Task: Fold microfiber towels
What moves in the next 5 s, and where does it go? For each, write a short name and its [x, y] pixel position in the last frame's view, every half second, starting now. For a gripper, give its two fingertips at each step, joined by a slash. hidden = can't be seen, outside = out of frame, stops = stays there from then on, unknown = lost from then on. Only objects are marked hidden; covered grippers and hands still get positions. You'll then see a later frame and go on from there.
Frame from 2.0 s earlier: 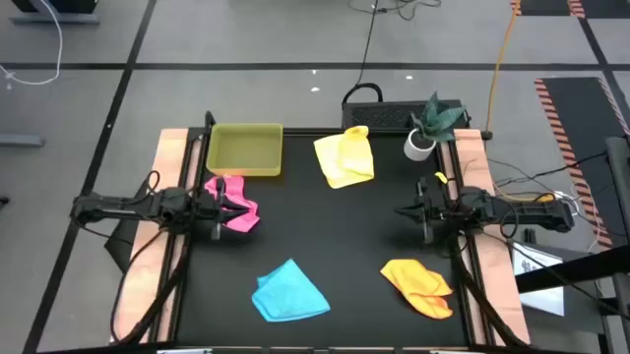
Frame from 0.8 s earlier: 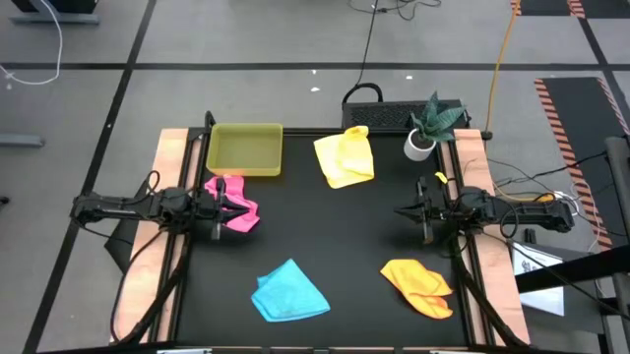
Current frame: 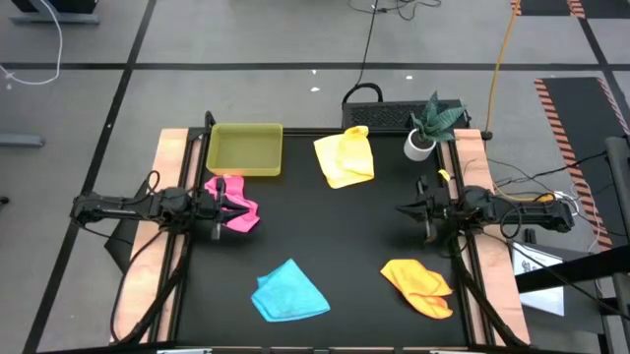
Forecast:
yellow microfiber towel: [345, 158] [345, 158] [345, 158] [345, 158] [345, 158] [345, 158] [344, 180] [342, 217] [340, 253] [340, 240] [342, 216]
left gripper: [249, 210]/[249, 208] [249, 210]/[249, 208] [249, 210]/[249, 208] [249, 210]/[249, 208] [249, 210]/[249, 208] [249, 210]/[249, 208] [249, 208]/[249, 206] [249, 206]/[249, 204] [248, 203]/[248, 202] [243, 195]/[243, 193] [248, 195]/[248, 193]
right gripper: [396, 206]/[396, 209] [399, 195]/[399, 197] [364, 190]/[364, 194] [349, 170]/[346, 179] [353, 160]/[347, 175] [355, 156]/[348, 170] [356, 167]/[350, 178] [356, 187]/[353, 195] [357, 207]/[356, 212] [356, 192]/[356, 196] [356, 172]/[355, 175]

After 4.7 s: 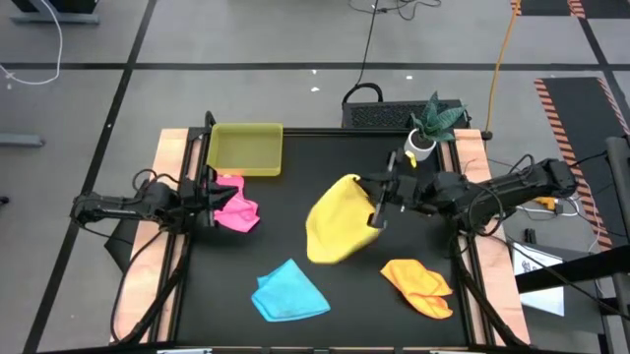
yellow microfiber towel: [341, 222] [342, 212] [344, 201] [345, 191] [345, 193] [345, 195] [348, 199] [349, 202] [350, 206] [348, 252] [336, 226]
left gripper: [239, 190]/[239, 188] [254, 199]/[254, 197] [269, 208]/[269, 206] [283, 217]/[283, 214] [314, 229]/[313, 216] [345, 241]/[342, 217] [352, 233]/[350, 215] [356, 227]/[356, 220] [345, 225]/[344, 222] [305, 231]/[303, 227] [282, 205]/[280, 201]
right gripper: [355, 177]/[354, 181] [357, 168]/[356, 172] [359, 159]/[357, 163] [360, 150]/[358, 153] [362, 164]/[360, 167] [364, 177]/[363, 180] [369, 191]/[368, 194] [375, 198]/[374, 202] [379, 204]/[378, 208] [404, 248]/[406, 252] [397, 204]/[396, 208]

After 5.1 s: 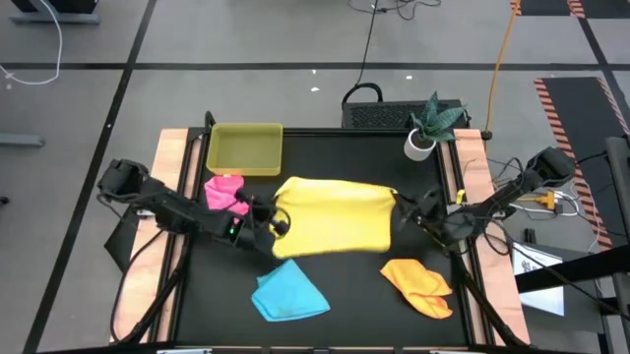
yellow microfiber towel: [333, 216] [332, 208] [331, 205] [330, 203] [331, 202] [339, 197] [341, 196] [355, 190] stops
left gripper: [279, 198]/[277, 195] [284, 189]/[282, 186] [282, 192]/[280, 184] [281, 199]/[280, 186] [288, 212]/[297, 200] [298, 217]/[304, 213] [293, 218]/[291, 201] [306, 225]/[298, 213] [303, 219]/[312, 202] [301, 213]/[323, 193] [300, 214]/[317, 198]
right gripper: [394, 191]/[392, 195] [386, 178]/[384, 181] [377, 181]/[374, 186] [367, 189]/[365, 198] [358, 196]/[364, 215] [349, 188]/[367, 213] [348, 201]/[357, 218] [364, 192]/[372, 201] [361, 210]/[373, 220] [359, 227]/[373, 237] [363, 237]/[375, 244]

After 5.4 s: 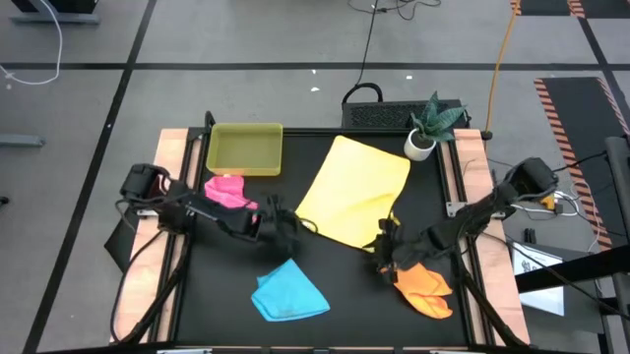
yellow microfiber towel: [353, 193] [349, 195] [346, 197] [334, 223] [334, 257] [339, 213] [341, 208] [341, 211] [340, 204] [341, 206] [342, 211]
left gripper: [297, 222]/[295, 217] [297, 227]/[294, 223] [295, 230]/[292, 226] [288, 233]/[286, 230] [275, 201]/[273, 198] [294, 175]/[292, 172] [299, 185]/[298, 182] [300, 204]/[299, 200] [300, 182]/[298, 178] [303, 195]/[302, 192] [302, 206]/[301, 203]
right gripper: [363, 247]/[375, 251] [371, 245]/[373, 253] [377, 242]/[376, 247] [376, 244]/[375, 248] [391, 213]/[390, 217] [388, 180]/[387, 183] [386, 185]/[384, 188] [383, 201]/[382, 204] [385, 181]/[385, 185] [381, 195]/[381, 198] [382, 210]/[382, 214]

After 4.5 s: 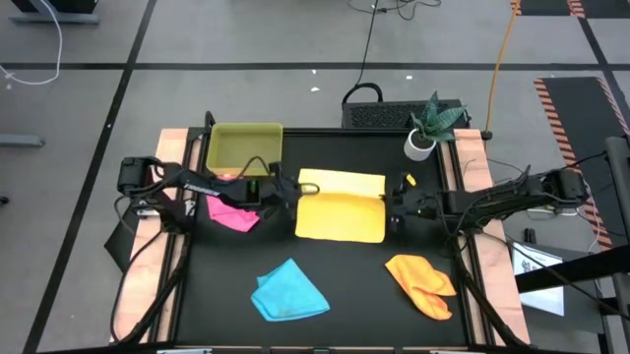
yellow microfiber towel: [341, 206] [342, 211] [343, 216] [344, 221] [344, 222] [346, 224] [346, 226] [346, 226] [346, 227] [330, 222] [330, 222]
left gripper: [303, 195]/[302, 192] [302, 206]/[301, 203] [300, 218]/[299, 214] [298, 229]/[297, 225] [300, 229]/[300, 224] [301, 235]/[301, 229] [301, 239]/[300, 233] [304, 237]/[306, 230] [307, 235]/[315, 224] [294, 222]/[295, 209] [312, 230]/[312, 220]
right gripper: [381, 195]/[381, 198] [382, 210]/[382, 214] [383, 226]/[383, 230] [384, 242]/[384, 246] [384, 237]/[382, 255] [382, 243]/[379, 264] [379, 250]/[376, 269] [377, 251]/[377, 265] [375, 252]/[378, 257] [369, 243]/[367, 254] [365, 247]/[361, 256]

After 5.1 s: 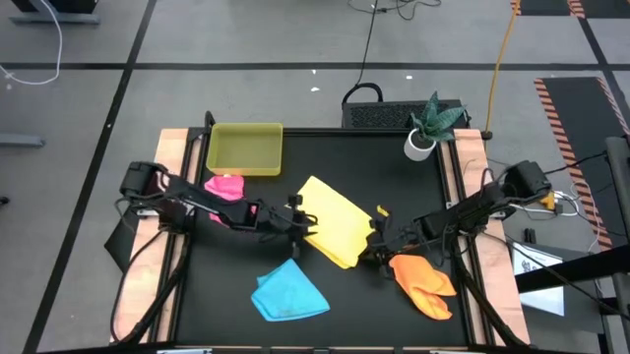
blue microfiber towel: [289, 294] [289, 294] [289, 294] [289, 294] [289, 294] [289, 294] [289, 294] [289, 294] [289, 294] [289, 294] [286, 280]
left gripper: [317, 233]/[317, 223] [320, 231]/[319, 224] [319, 250]/[320, 240] [321, 253]/[322, 244] [321, 253]/[322, 244] [323, 254]/[324, 246] [326, 255]/[327, 246] [328, 254]/[329, 244] [325, 249]/[326, 239] [309, 243]/[311, 233] [299, 226]/[297, 213]
right gripper: [364, 249]/[360, 257] [344, 265]/[348, 270] [355, 264]/[354, 269] [350, 258]/[352, 267] [347, 249]/[351, 257] [344, 243]/[349, 249] [347, 251]/[352, 256] [351, 259]/[355, 264] stops

